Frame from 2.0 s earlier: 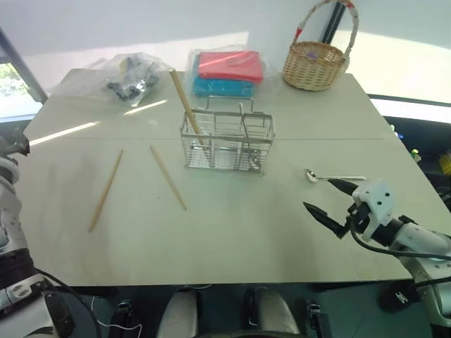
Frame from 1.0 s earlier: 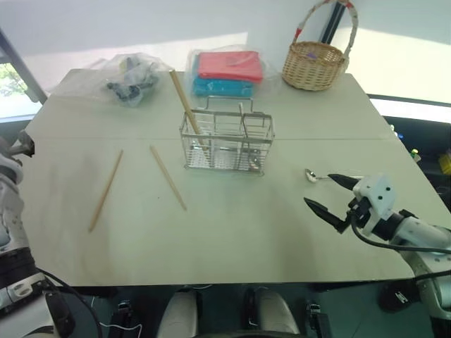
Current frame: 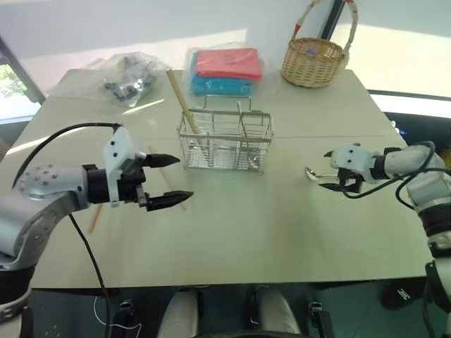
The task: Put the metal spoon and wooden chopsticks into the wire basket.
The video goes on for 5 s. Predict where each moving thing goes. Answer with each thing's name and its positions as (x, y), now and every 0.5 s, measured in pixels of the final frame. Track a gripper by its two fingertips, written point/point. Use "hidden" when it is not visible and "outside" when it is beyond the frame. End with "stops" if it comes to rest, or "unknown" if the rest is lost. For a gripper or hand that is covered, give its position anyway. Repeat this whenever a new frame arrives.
metal spoon: (333, 177) (332, 175) (330, 174) (330, 174) (330, 173) (330, 174) (329, 176) (317, 125) (280, 63) (265, 97) (250, 131)
left gripper: (181, 161)/(195, 193) (186, 162)/(198, 196) (192, 164)/(201, 200) (192, 161)/(202, 197) (190, 157)/(202, 192) (188, 150)/(200, 185) (186, 142)/(199, 177) (173, 118)/(192, 149) (172, 109)/(192, 139) stops
right gripper: (323, 156)/(318, 184) (323, 159)/(321, 185) (321, 161)/(318, 183) (326, 168)/(323, 175) (326, 170)/(323, 178) (323, 171)/(321, 178) (320, 172)/(319, 177) (312, 119)/(311, 123) (279, 58)/(278, 62) (266, 81)/(257, 88) (254, 104)/(237, 115)

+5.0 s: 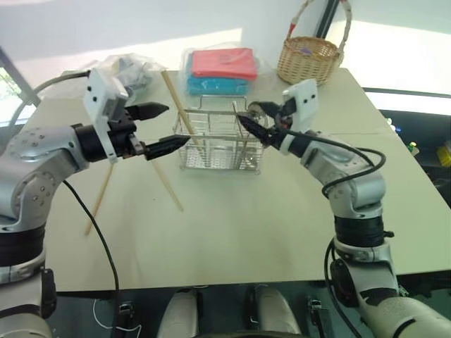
metal spoon: (250, 131) (250, 131) (259, 130) (261, 130) (261, 130) (258, 130) (259, 130) (260, 130) (262, 130) stops
wooden chopstick: (101, 194) (101, 194) (106, 189) (104, 188) (91, 83) (171, 32) (202, 55) (206, 76) (210, 97) (213, 101) (221, 103)
wooden chopstick: (164, 179) (164, 179) (169, 176) (169, 176) (169, 176) (169, 176) (169, 176) (170, 176) (170, 176) (173, 176) (174, 175)
left gripper: (170, 108)/(191, 137) (56, 120)/(103, 120) (75, 161)/(120, 168) (102, 165)/(113, 167) (86, 61)/(91, 65) (162, 8)/(168, 9) (171, 23)/(184, 24) (130, 61)/(156, 63) (89, 99)/(129, 101) (135, 148)/(168, 149) (148, 153)/(161, 154)
right gripper: (254, 104)/(237, 115) (282, 112)/(272, 142) (273, 151)/(268, 181) (277, 158)/(271, 188) (286, 157)/(278, 185) (290, 155)/(280, 182) (289, 157)/(279, 184) (284, 163)/(276, 190) (279, 168)/(273, 196) (273, 168)/(267, 196) (272, 171)/(266, 201)

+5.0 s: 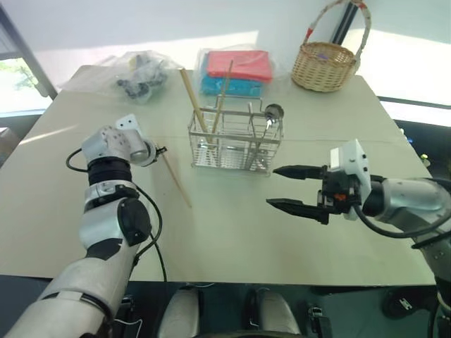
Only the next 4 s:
wooden chopstick: (174, 175) (173, 176) (173, 176) (173, 176) (165, 179) (144, 176) (122, 160) (89, 53) (168, 40)
left gripper: (148, 153)/(161, 154) (149, 152)/(156, 154) (134, 143)/(146, 144) (129, 139)/(150, 141) (144, 156)/(161, 157) (137, 152)/(144, 153) (112, 141)/(118, 142) (67, 28)/(73, 28) (156, 0)/(162, 0)
right gripper: (272, 171)/(266, 201) (272, 164)/(265, 194) (272, 162)/(265, 192) (272, 161)/(265, 191) (273, 161)/(265, 191) (273, 158)/(266, 188) (273, 151)/(265, 182) (276, 147)/(267, 176) (278, 146)/(268, 175)

